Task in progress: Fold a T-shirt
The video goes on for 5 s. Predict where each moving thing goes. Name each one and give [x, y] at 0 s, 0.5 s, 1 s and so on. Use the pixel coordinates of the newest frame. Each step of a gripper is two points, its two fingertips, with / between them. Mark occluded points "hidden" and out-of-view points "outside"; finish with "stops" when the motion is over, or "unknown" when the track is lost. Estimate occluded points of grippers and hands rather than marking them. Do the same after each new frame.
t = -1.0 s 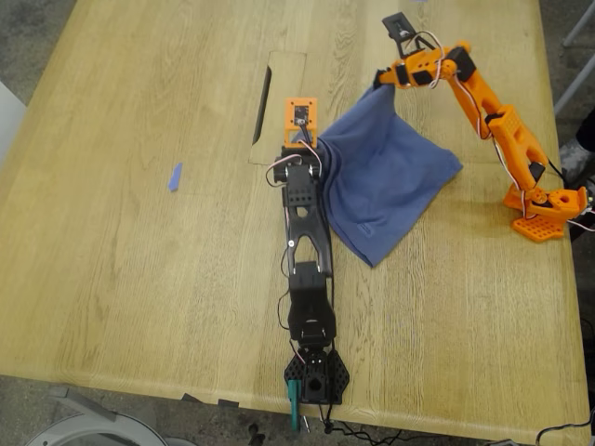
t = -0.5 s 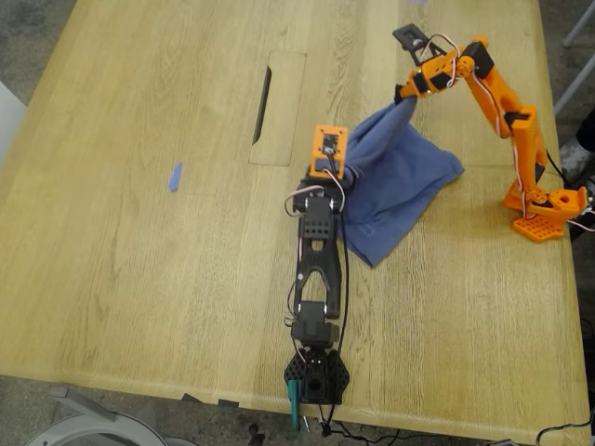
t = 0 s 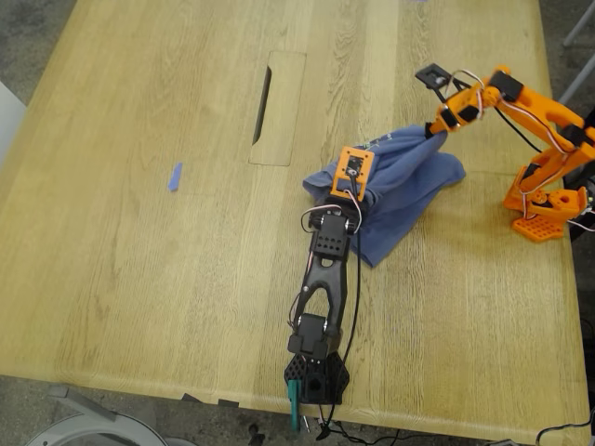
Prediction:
blue T-shirt: [384, 185] [390, 192] [398, 201] [402, 208] [405, 211] [407, 215] [408, 218] [409, 222] stops
left gripper: [353, 196]/[348, 194] [386, 226]/[381, 222] [409, 254]/[404, 249] [413, 267]/[402, 257] [411, 271]/[387, 250] [413, 275]/[379, 244] [428, 278]/[394, 244] [442, 282]/[409, 244] [430, 260]/[408, 234] [401, 220]/[394, 217] [350, 216]/[343, 216]
right gripper: [430, 135]/[428, 129] [451, 154]/[449, 148] [465, 173]/[463, 166] [468, 183]/[468, 175] [467, 188]/[472, 174] [464, 192]/[473, 173] [454, 188]/[463, 168] [444, 184]/[454, 164] [436, 189]/[441, 174] [429, 202]/[426, 195] [442, 214]/[439, 207]

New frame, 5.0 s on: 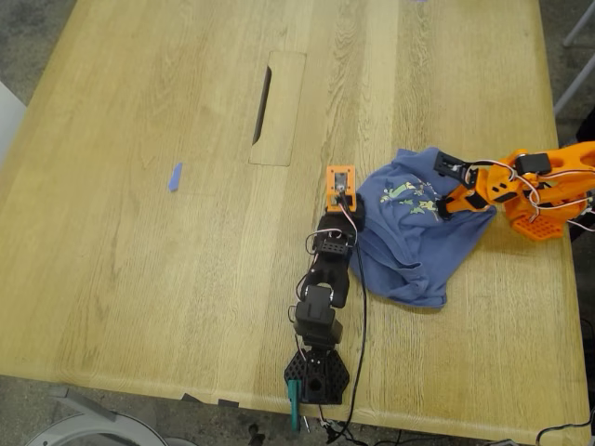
left gripper: [350, 216]/[343, 216] [341, 216]/[335, 216] [407, 205]/[401, 203] [397, 223]/[390, 220] [366, 221]/[360, 219] [343, 215]/[336, 214] [314, 218]/[308, 220] [252, 245]/[248, 250] [226, 307]/[224, 313] [220, 347]/[221, 353] [227, 353]/[229, 358]
right gripper: [442, 214]/[439, 207] [449, 205]/[446, 199] [417, 206]/[415, 200] [421, 214]/[418, 207] [440, 213]/[437, 206] [451, 202]/[449, 195] [456, 178]/[455, 171] [492, 133]/[495, 127] [532, 125]/[536, 122] [557, 137]/[562, 135] [561, 138]/[566, 138]

